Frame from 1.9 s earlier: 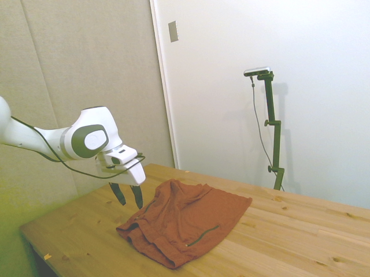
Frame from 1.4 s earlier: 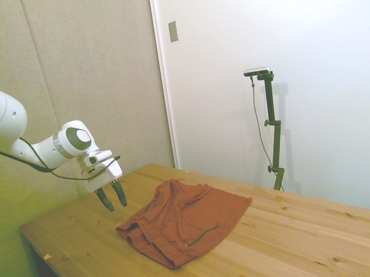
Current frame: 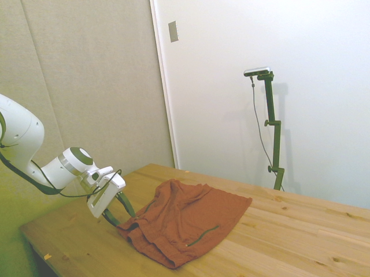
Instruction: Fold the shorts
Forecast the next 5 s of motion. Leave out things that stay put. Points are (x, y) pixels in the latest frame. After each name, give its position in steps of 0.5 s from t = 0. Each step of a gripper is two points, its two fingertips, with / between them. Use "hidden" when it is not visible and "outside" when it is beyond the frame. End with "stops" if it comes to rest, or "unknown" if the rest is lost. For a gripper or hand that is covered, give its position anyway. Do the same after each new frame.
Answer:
gripper: (133, 215)/(123, 227) (131, 218)/(122, 228) (127, 224)/(123, 229) (121, 229)/(121, 229) (111, 217)/(111, 217) (118, 204)/(118, 204) (139, 205)/(139, 205) (166, 239)/(166, 239) (180, 264)/(175, 259) (182, 254)/(171, 244) (161, 203)/(148, 211)

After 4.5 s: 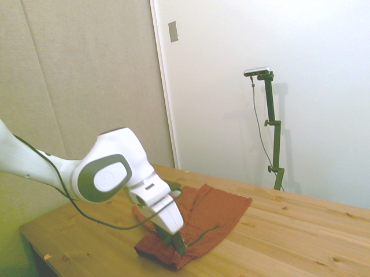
gripper: (182, 254)/(171, 244) (161, 203)/(148, 211) (148, 190)/(138, 204) (136, 194)/(126, 209) (145, 198)/(135, 212) (154, 196)/(144, 209) (154, 194)/(144, 206) (153, 198)/(147, 205) (150, 201)/(149, 203) (152, 192)/(151, 193) (176, 174)/(176, 174)

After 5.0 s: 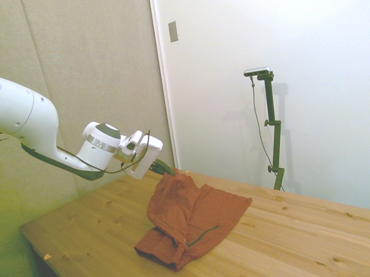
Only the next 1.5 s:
rust-orange shorts: (191, 219) (193, 220) (195, 224) (196, 225)
gripper: (176, 174)/(176, 174) (201, 169)/(201, 169) (223, 174)/(223, 174) (250, 181)/(249, 182)

